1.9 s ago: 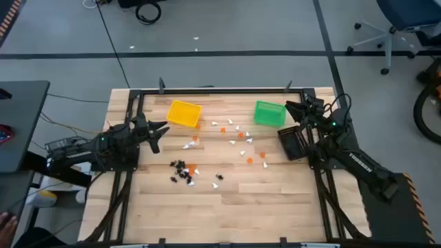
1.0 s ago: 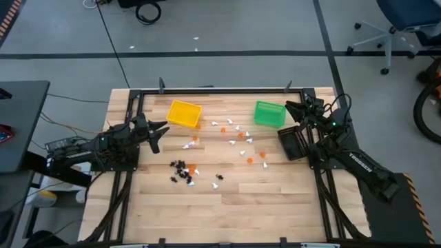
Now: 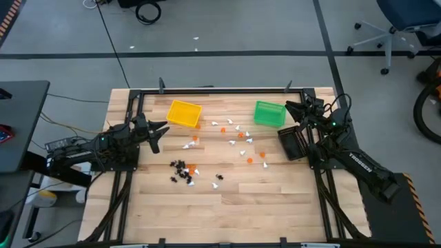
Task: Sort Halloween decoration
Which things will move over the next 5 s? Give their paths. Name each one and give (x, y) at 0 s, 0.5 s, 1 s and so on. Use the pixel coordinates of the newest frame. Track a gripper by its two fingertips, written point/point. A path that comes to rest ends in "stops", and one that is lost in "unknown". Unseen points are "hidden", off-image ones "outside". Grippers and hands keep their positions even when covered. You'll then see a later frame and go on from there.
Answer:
robot's left gripper: (167, 124)/(169, 128) (167, 124)/(169, 128) (167, 122)/(169, 126) (166, 120)/(168, 124) (165, 117)/(166, 121) (166, 120)/(167, 124) (169, 125)/(169, 129) (176, 128)/(177, 132) (182, 130)/(183, 136) (183, 129)/(185, 138) (185, 130)/(186, 139)
robot's right gripper: (285, 104)/(287, 101) (286, 104)/(287, 101) (286, 104)/(287, 101) (287, 103)/(288, 100) (285, 106)/(286, 103) (285, 107)/(285, 104) (287, 104)/(287, 101) (267, 110)/(268, 106) (248, 125)/(249, 120) (236, 139)/(238, 134) (221, 168)/(222, 158)

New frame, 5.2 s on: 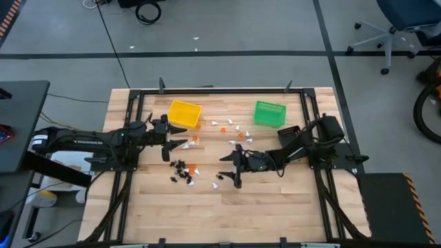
black toy spider: (219, 177) (219, 177) (219, 178) (225, 171) (233, 163) (241, 155) hidden hidden hidden hidden hidden
robot's right gripper: (218, 173)/(219, 161) (215, 182)/(214, 172) (217, 180)/(217, 175) (218, 178)/(218, 175) (228, 167)/(228, 164) (251, 150)/(252, 148) (283, 142)/(284, 141) (292, 144)/(294, 142) (289, 144)/(292, 142) (288, 145)/(294, 141) (259, 134)/(264, 129)

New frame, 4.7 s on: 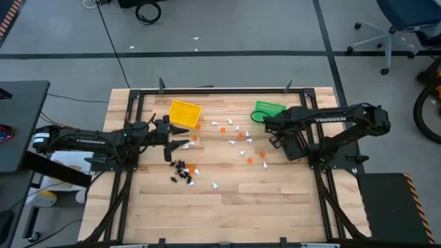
robot's right gripper: (283, 137)/(288, 132) (248, 141)/(251, 135) (247, 159)/(251, 153) (248, 164)/(251, 158) (249, 163)/(251, 159) (249, 162)/(250, 159) (252, 141)/(254, 137) (258, 119)/(260, 115) (263, 113)/(265, 110) (262, 116)/(267, 110) (250, 138)/(254, 132)

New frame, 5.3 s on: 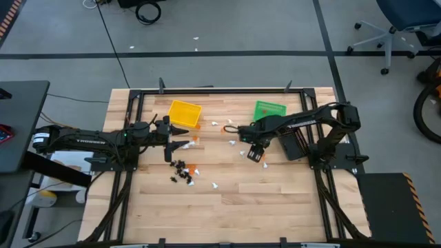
orange toy pumpkin: (262, 154) hidden hidden hidden hidden (213, 131) stops
robot's right gripper: (257, 152)/(261, 145) (262, 158)/(265, 151) (263, 159)/(266, 154) (262, 157)/(264, 154) (258, 153)/(259, 150) (249, 158)/(252, 151) (237, 157)/(241, 149) (237, 156)/(241, 148) (236, 156)/(238, 148) (237, 158)/(239, 153) (240, 154)/(241, 152)

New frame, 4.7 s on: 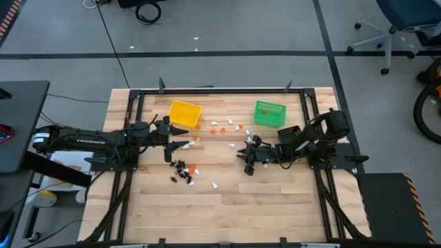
white toy ghost: (240, 154) hidden hidden hidden hidden hidden hidden (187, 120) stops
robot's right gripper: (238, 157)/(239, 154) (239, 154)/(240, 151) (237, 142)/(238, 140) (230, 129)/(231, 127) (205, 124)/(206, 122) (185, 118)/(186, 115) (187, 117)/(189, 112) (187, 110)/(189, 104) (201, 126)/(203, 119) (216, 134)/(219, 129) (219, 142)/(221, 136)

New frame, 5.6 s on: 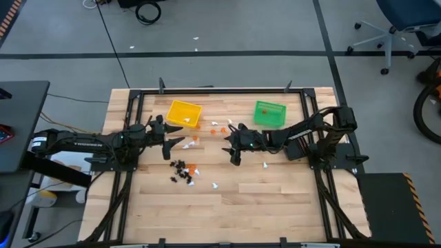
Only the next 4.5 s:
robot's right gripper: (222, 149)/(225, 139) (226, 149)/(229, 141) (228, 148)/(230, 143) (225, 150)/(225, 148) (206, 147)/(206, 144) (189, 129)/(189, 127) (183, 115)/(185, 112) (186, 117)/(188, 112) (211, 132)/(213, 127) (217, 132)/(222, 124)

